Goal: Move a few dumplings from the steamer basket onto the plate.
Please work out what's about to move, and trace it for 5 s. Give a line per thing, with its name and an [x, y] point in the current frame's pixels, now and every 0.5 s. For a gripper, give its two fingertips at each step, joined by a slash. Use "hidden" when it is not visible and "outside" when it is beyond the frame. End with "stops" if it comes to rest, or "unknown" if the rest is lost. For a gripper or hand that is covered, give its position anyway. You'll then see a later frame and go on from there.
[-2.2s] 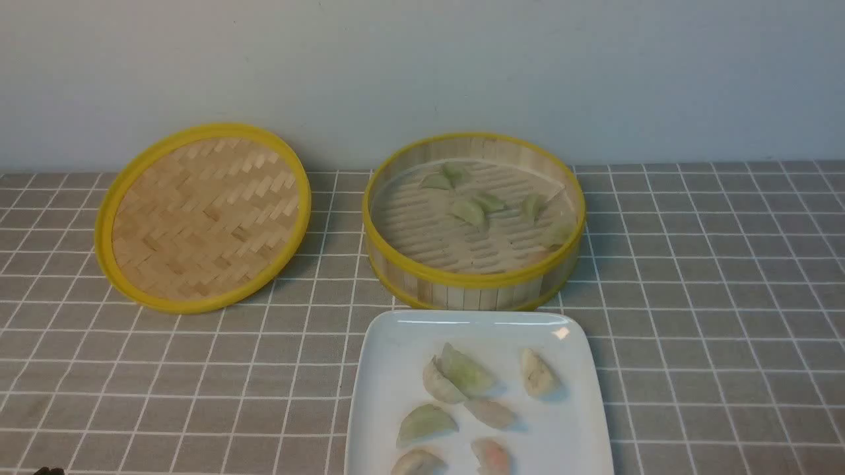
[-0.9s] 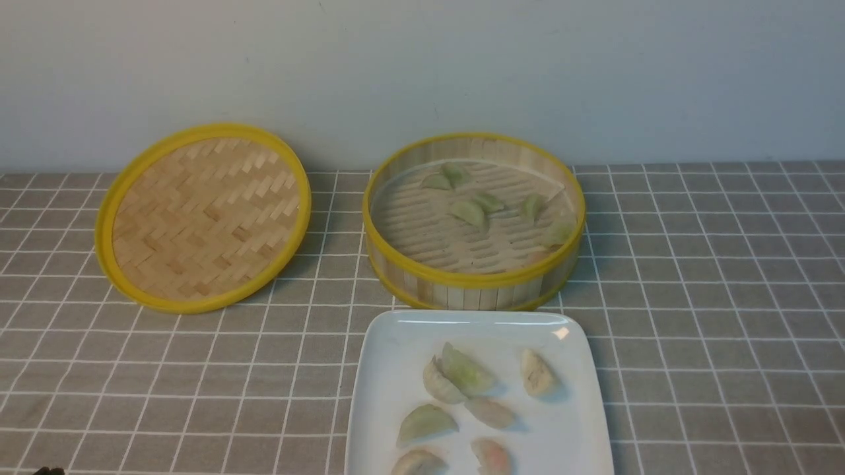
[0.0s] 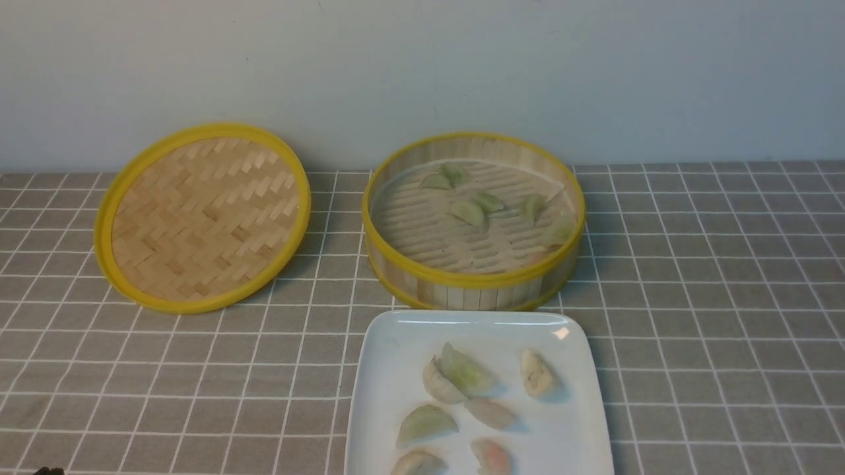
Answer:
small green dumpling: [532, 207] [532, 207] [532, 207] [532, 207] [532, 207] [532, 207] hidden [521, 243] [533, 402] [543, 426] [549, 422]
robot's right gripper: outside [676, 175]/[676, 175] [555, 190]/[558, 189] [525, 219]/[558, 211] [520, 220]/[556, 213] [516, 208]/[550, 202] [526, 194]/[540, 190] [499, 168]/[515, 166] [525, 423]/[540, 414] [517, 423]/[558, 400] [525, 193]/[571, 172]

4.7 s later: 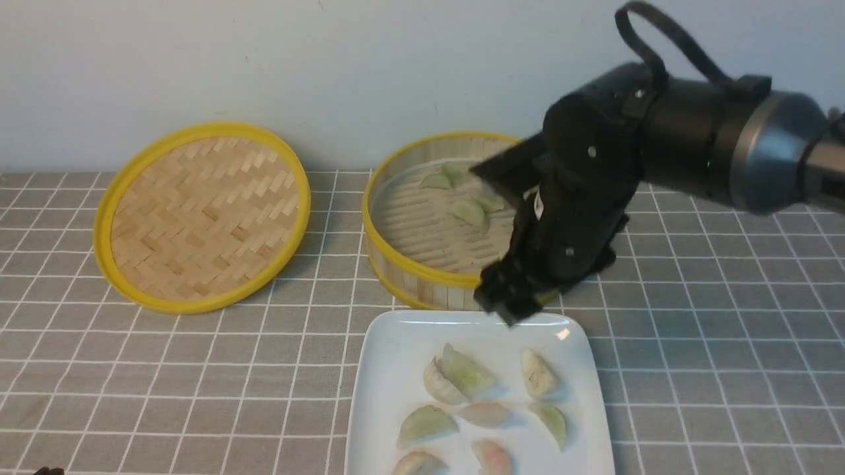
pale green dumpling: hidden [557, 234] [550, 237] [545, 239] [545, 223] [544, 183] [543, 144] [537, 272] [520, 387] [507, 400] [507, 400]
pale pink dumpling: [485, 414] [488, 429] stops
robot's right gripper: [515, 324]/[559, 295] [531, 209]/[575, 190] [503, 252]/[544, 238] [471, 188]/[510, 172] [517, 237]/[554, 214] [528, 237]/[545, 226] [522, 130]/[544, 122] [525, 291]/[546, 283] [488, 350]/[525, 339] [559, 270]/[562, 268] outside

